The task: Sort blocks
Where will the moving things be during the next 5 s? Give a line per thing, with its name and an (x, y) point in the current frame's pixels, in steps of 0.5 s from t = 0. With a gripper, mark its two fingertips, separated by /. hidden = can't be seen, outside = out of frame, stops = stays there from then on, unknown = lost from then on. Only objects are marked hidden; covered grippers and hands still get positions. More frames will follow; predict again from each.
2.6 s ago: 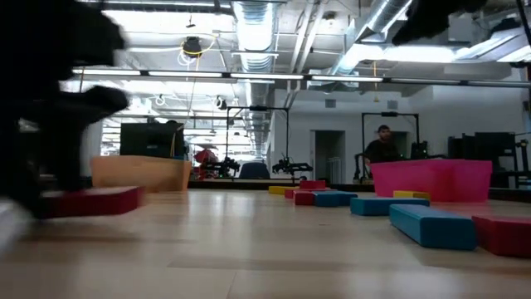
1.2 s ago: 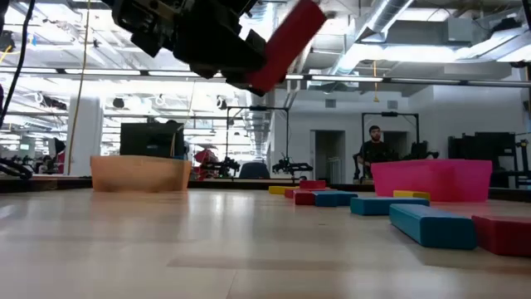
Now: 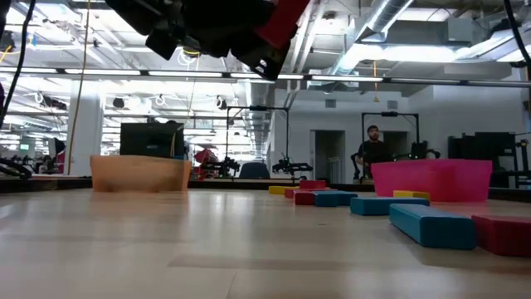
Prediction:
red block: (289, 7) (289, 6) (289, 7) (289, 9) (317, 11) (421, 14) (484, 15) hidden hidden hidden hidden
robot's left gripper: (293, 27)/(278, 14) (295, 23)/(281, 10) (293, 28)/(278, 15) (292, 30)/(276, 15) (294, 33)/(275, 15) (289, 67)/(263, 43) (286, 77)/(258, 56) (293, 88)/(267, 74) (338, 116)/(326, 109) (363, 157)/(366, 156) (363, 172)/(371, 173)
robot's right gripper: outside outside outside outside outside outside outside/(524, 11) outside outside outside outside

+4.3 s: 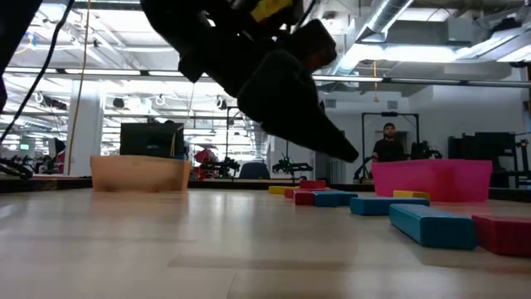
blue block: (389, 207) (389, 207) (388, 207) (381, 207) (367, 191) (340, 150) (292, 117) (239, 113) (189, 117) (154, 129) (145, 141)
robot's left gripper: (360, 156)/(361, 155) (360, 168)/(366, 167) (363, 191)/(375, 195) (379, 211)/(392, 219) (372, 222)/(376, 228) (352, 155)/(353, 158) (301, 113)/(300, 115) (243, 115)/(240, 119) (189, 104)/(189, 107) (153, 130)/(155, 132) (139, 150)/(143, 153)
robot's right gripper: outside outside outside outside outside outside outside outside (465, 50)/(448, 61) outside/(368, 12) (366, 48)/(360, 55)

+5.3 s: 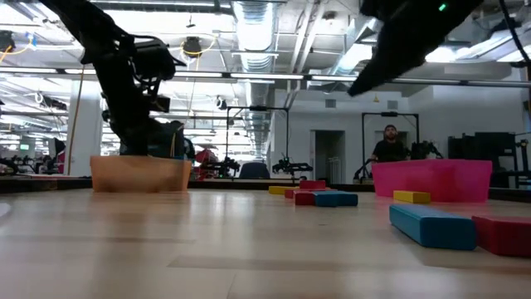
yellow block: (412, 197) (412, 197) (412, 197) (412, 197) (412, 197) (412, 197) (410, 197) (404, 197) (408, 194) (401, 180) (412, 143)
robot's left gripper: (140, 157)/(144, 161) (141, 156)/(146, 161) (154, 153)/(159, 157) (183, 123)/(186, 123) (198, 95)/(198, 94) (198, 92)/(195, 91) (198, 91)/(195, 89) (197, 97)/(194, 96) (197, 102)/(193, 101) (204, 93)/(201, 92) (207, 89)/(204, 86)
robot's right gripper: (350, 93)/(350, 94) (378, 135)/(381, 135) (401, 151)/(402, 152) (412, 191)/(421, 187) (412, 185)/(426, 182) (413, 199)/(439, 193) (408, 209)/(431, 202) (410, 208)/(422, 205) (428, 209)/(437, 205) (422, 187)/(429, 184) (405, 129)/(412, 130)

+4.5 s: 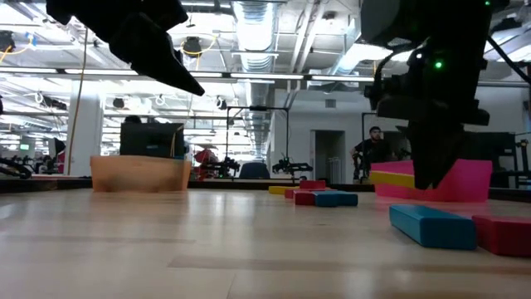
yellow block: (401, 180) (412, 143) (423, 106) (439, 103) (435, 118) (428, 137) hidden hidden hidden hidden hidden
red block: (304, 199) (304, 199) (304, 199) (304, 199) (304, 199) (304, 199) (304, 199) (304, 199) (304, 199) (302, 198) (287, 197)
robot's left gripper: (204, 93)/(201, 92) (207, 89)/(204, 86) (226, 119)/(222, 120) (252, 130)/(248, 131) (264, 138)/(263, 140) (277, 120)/(273, 117) (285, 100)/(279, 95) (288, 95)/(282, 89) (317, 139)/(316, 137) (329, 179)/(330, 183) (298, 200)/(296, 204)
robot's right gripper: (422, 187)/(429, 184) (405, 129)/(412, 130) (430, 101)/(437, 102) (457, 106)/(464, 103) (445, 119)/(452, 117) (445, 142)/(452, 139) (439, 144)/(449, 140) (434, 144)/(446, 140) (424, 131)/(433, 129) (415, 116)/(422, 119) (418, 113)/(423, 116)

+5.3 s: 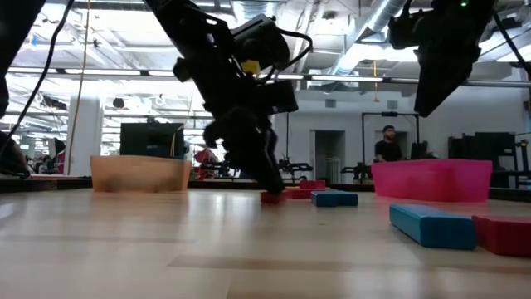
red block: (273, 197) (263, 197) (261, 197) (261, 197) (261, 197) (261, 197) (262, 197) (266, 197) (278, 197) (282, 197) (300, 199)
robot's left gripper: (280, 194)/(276, 197) (307, 135)/(305, 134) (319, 134)/(320, 134) (281, 158)/(287, 163) (266, 164)/(274, 169) (257, 182)/(269, 184) (259, 180)/(276, 182) (261, 207)/(280, 213) (265, 214)/(270, 218) (271, 215)/(276, 219) (296, 201)/(299, 204)
robot's right gripper: (417, 112)/(422, 115) (418, 106)/(421, 112) (421, 93)/(421, 102) (434, 86)/(431, 98) (434, 82)/(431, 95) (444, 76)/(437, 90) (436, 73)/(431, 87) (435, 72)/(430, 86) (435, 71)/(430, 86) (429, 39)/(416, 60) (440, 6)/(414, 33)

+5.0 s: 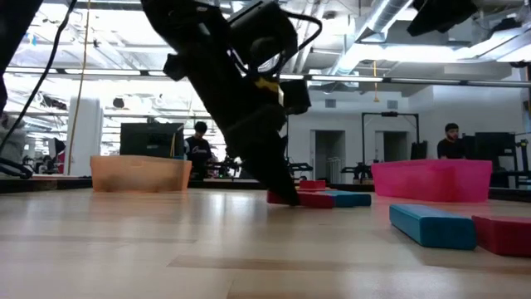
red block: (300, 199) (289, 196) (292, 155) (295, 114) (303, 72) (313, 36) (318, 31) (323, 21) (321, 13) (342, 12) (402, 15)
robot's left gripper: (296, 201)/(299, 204) (285, 196)/(286, 199) (285, 153)/(285, 154) (292, 110)/(288, 104) (306, 78)/(298, 65) (313, 49)/(303, 32) (319, 41)/(310, 25) (324, 25)/(314, 6) (324, 22)/(314, 3) (325, 35)/(311, 7) (293, 81)/(278, 55)
robot's right gripper: (440, 6)/(414, 33) (443, 64)/(415, 78) (447, 67)/(419, 79) (431, 50)/(405, 56) (400, 25)/(381, 27) (370, 22)/(351, 14) (355, 19)/(341, 11) (347, 9)/(338, 4) (344, 6)/(339, 3) outside outside

